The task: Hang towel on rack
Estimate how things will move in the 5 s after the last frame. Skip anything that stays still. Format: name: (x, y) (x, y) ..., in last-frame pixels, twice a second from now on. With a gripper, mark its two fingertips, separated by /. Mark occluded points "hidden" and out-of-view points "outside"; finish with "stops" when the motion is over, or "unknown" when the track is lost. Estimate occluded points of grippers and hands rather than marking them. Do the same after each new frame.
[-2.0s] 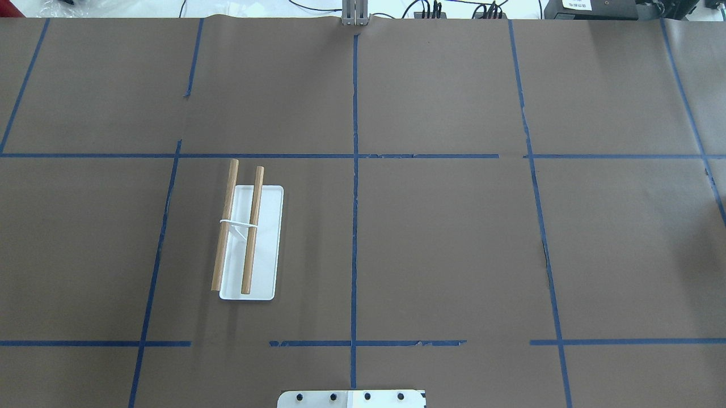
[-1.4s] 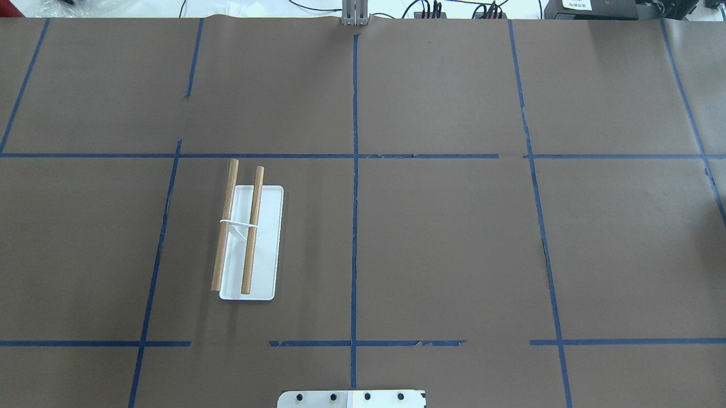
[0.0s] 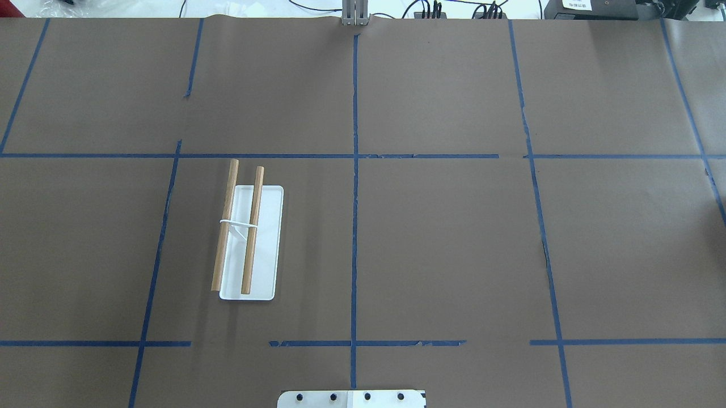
purple towel: hidden (723, 187) (698, 143) (590, 127) (484, 129) (433, 148) (382, 167) (360, 177) (362, 180) (360, 187) (304, 184)
robot's left gripper: outside outside outside outside (81, 86)/(122, 77) (206, 124)/(248, 95) (263, 137)/(298, 98) (290, 154)/(324, 114) (314, 150)/(325, 137) (319, 144)/(319, 143) (304, 150)/(304, 149)
robot's right gripper: outside outside outside (600, 111)/(602, 109) (495, 111)/(498, 110) (419, 126)/(421, 124) (374, 161)/(376, 158) (366, 164)/(369, 162) (367, 165)/(369, 163) (368, 168)/(372, 165) (391, 186)/(425, 163)

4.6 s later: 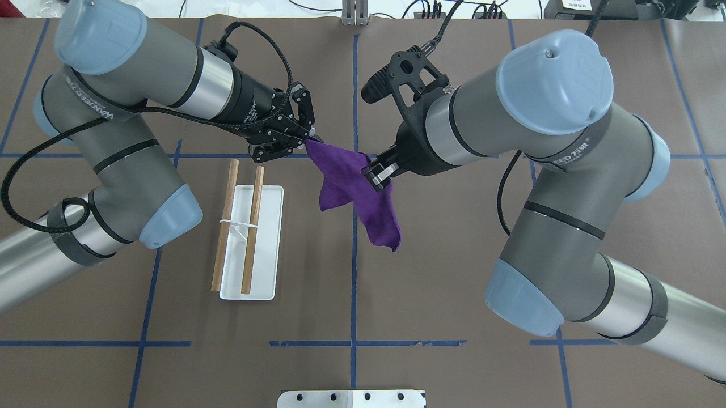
purple towel: (358, 190) (298, 186) (288, 202) (243, 196) (237, 197) (250, 202) stops
robot's left gripper: (318, 144)/(318, 143) (297, 153)/(298, 152) (248, 163)/(249, 162) (188, 173)/(189, 172) (170, 181)/(171, 180) (155, 185)/(177, 172) (111, 193)/(150, 184) (12, 168)/(51, 182) outside outside outside
robot's right gripper: (369, 172)/(377, 165) (401, 183)/(440, 159) (456, 169)/(497, 149) (533, 154)/(570, 128) (595, 147)/(629, 121) (626, 147)/(660, 123) (692, 158)/outside outside outside outside outside

